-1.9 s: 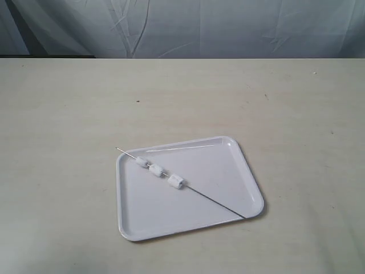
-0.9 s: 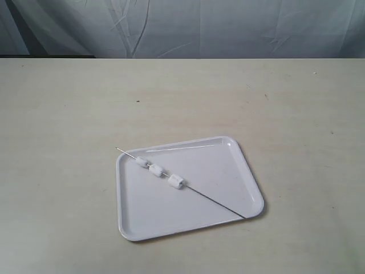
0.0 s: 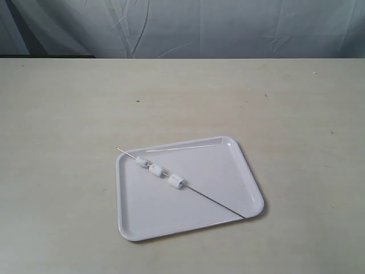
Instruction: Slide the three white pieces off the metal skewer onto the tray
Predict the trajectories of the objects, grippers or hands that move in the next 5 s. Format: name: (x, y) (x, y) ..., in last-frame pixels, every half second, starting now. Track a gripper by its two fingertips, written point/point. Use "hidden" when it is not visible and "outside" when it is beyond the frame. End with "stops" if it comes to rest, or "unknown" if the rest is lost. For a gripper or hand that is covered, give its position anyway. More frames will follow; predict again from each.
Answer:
metal skewer: (181, 183) (181, 183) (181, 183) (181, 183) (181, 183) (180, 184) (179, 187) (183, 180) (183, 166) (175, 165) (175, 173)
soft white piece: (141, 162) (141, 162) (141, 162) (141, 162) (141, 162) (139, 165) (135, 170) (136, 160) (134, 141) (126, 134) (122, 136)
soft white piece: (156, 170) (156, 170) (156, 170) (156, 170) (156, 170) (154, 173) (151, 176) (153, 167) (152, 150) (145, 146) (145, 151)
soft white piece: (176, 181) (176, 181) (176, 181) (176, 181) (176, 181) (175, 183) (173, 186) (176, 178) (175, 162) (168, 161) (168, 168)
robot's left gripper: outside (73, 104)/(74, 105) (96, 149)/(107, 143) (105, 162)/(115, 152) (105, 163)/(116, 153) (105, 163)/(116, 153) (105, 163)/(116, 153) (115, 149)/(121, 133) (115, 151)/(120, 133) (113, 146)/(118, 129) (123, 136)/(127, 121)
robot's right gripper: outside (296, 60)/(327, 43) (218, 178)/(230, 158) (202, 207)/(211, 185) (199, 214)/(207, 196) (200, 212)/(205, 203) (202, 209)/(203, 208) (204, 200)/(205, 200) (206, 185)/(206, 184) (194, 191)/(195, 191) (183, 195)/(184, 194)

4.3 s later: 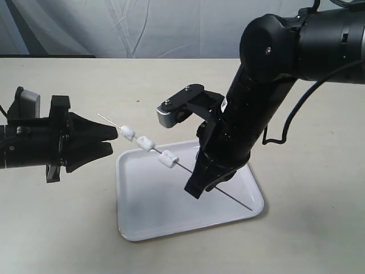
metal skewer: (175, 162) (175, 170) (176, 177) (187, 192) (226, 216) (250, 192) (247, 191) (237, 186) (233, 187) (221, 165) (207, 174)
soft white piece: (128, 133) (124, 135) (120, 138) (116, 140) (109, 131) (124, 168) (146, 183) (155, 179) (167, 203) (169, 210) (169, 210)
soft white piece: (145, 144) (145, 149) (145, 154) (151, 165) (190, 193) (216, 168) (213, 166) (206, 159) (204, 159) (198, 135) (186, 142)
soft white piece: (168, 159) (168, 165) (168, 172) (175, 183) (218, 211) (241, 186) (237, 184) (228, 179) (225, 180) (216, 158) (201, 166)
robot's left gripper: (114, 149)/(119, 132) (123, 139)/(127, 121) (125, 133)/(126, 128) (126, 134)/(127, 130) (118, 127)/(119, 124) (131, 164)/(134, 161) (155, 182)/(158, 179) (165, 180)/(175, 167) (166, 182)/(178, 171) (180, 155)/(187, 141) (180, 146)/(187, 129)
robot's right gripper: (199, 188)/(199, 188) (184, 195)/(184, 194) (185, 194)/(185, 194) (212, 221)/(212, 220) (257, 248)/(257, 247) (278, 223)/(278, 222) (273, 224)/(274, 224) (261, 219)/(262, 219) (256, 221)/(257, 220) (239, 203)/(240, 202) (221, 211)/(222, 211)

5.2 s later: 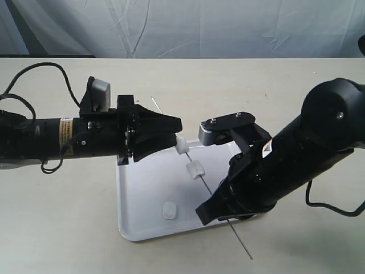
metal skewer: (202, 178) (196, 177) (191, 175) (187, 174) (187, 173) (189, 178) (199, 202) (210, 209) (212, 186) (208, 156) (198, 145)
soft white piece: (181, 145) (177, 144) (172, 144) (170, 144) (170, 143) (167, 140) (147, 131) (129, 134) (142, 167) (150, 187) (151, 187)
soft white piece: (195, 170) (190, 168) (185, 167) (182, 166) (182, 166) (185, 172) (198, 203) (208, 206) (209, 182) (206, 151) (196, 139)
robot's left gripper: (180, 141)/(186, 125) (180, 151)/(188, 136) (177, 149)/(185, 135) (181, 143)/(184, 136) (181, 140)/(183, 134) (179, 137)/(181, 131) (154, 125)/(155, 119) (137, 140)/(140, 137) (145, 180)/(159, 176) (178, 146)/(185, 133) (179, 143)/(185, 130)
robot's right gripper: (215, 215)/(215, 214) (211, 212)/(212, 212) (204, 214)/(205, 214) (200, 213)/(200, 213) (200, 213)/(200, 213) (201, 218)/(202, 217) (225, 257)/(226, 257) (229, 255)/(229, 255) (227, 249)/(227, 248) (217, 196)/(218, 196) (202, 190)/(202, 189)

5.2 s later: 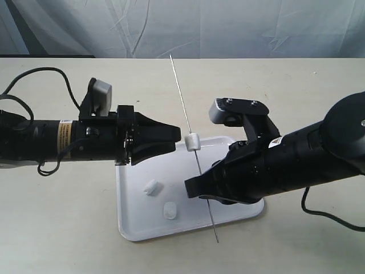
metal skewer: (194, 148) (189, 152) (187, 154) (188, 170) (198, 216) (201, 198) (211, 190) (212, 197) (214, 198) (218, 195) (223, 191)
soft white piece: (192, 142) (187, 147) (185, 148) (174, 136) (141, 109) (139, 151) (140, 166) (139, 164) stops
robot's left gripper: (179, 146)/(185, 134) (188, 149)/(195, 137) (190, 145)/(193, 141) (184, 137)/(187, 133) (145, 105)/(147, 100) (138, 147)/(142, 145) (144, 172)/(157, 171) (140, 165)/(152, 164) (125, 139)/(131, 140) (65, 76)/(74, 90) (33, 148)/(51, 191)
robot's right gripper: (199, 191)/(199, 191) (192, 194)/(193, 194) (191, 198)/(191, 198) (189, 207)/(190, 207) (211, 266)/(212, 266) (214, 247)/(215, 247) (228, 217)/(229, 217) (224, 231)/(229, 228) (208, 224)/(231, 211) (191, 118)/(216, 103) (244, 105)/(273, 83)

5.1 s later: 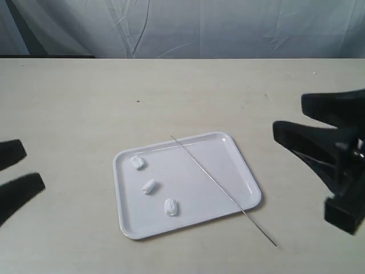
robot's left gripper: (28, 147)/(49, 185) (0, 152)/(19, 154) (1, 153)/(20, 154) (1, 153)/(20, 154) (1, 153)/(20, 154) outside outside outside outside outside outside
robot's right gripper: (267, 126)/(294, 101) (293, 161)/(318, 133) (352, 113)/outside outside outside outside outside outside stops

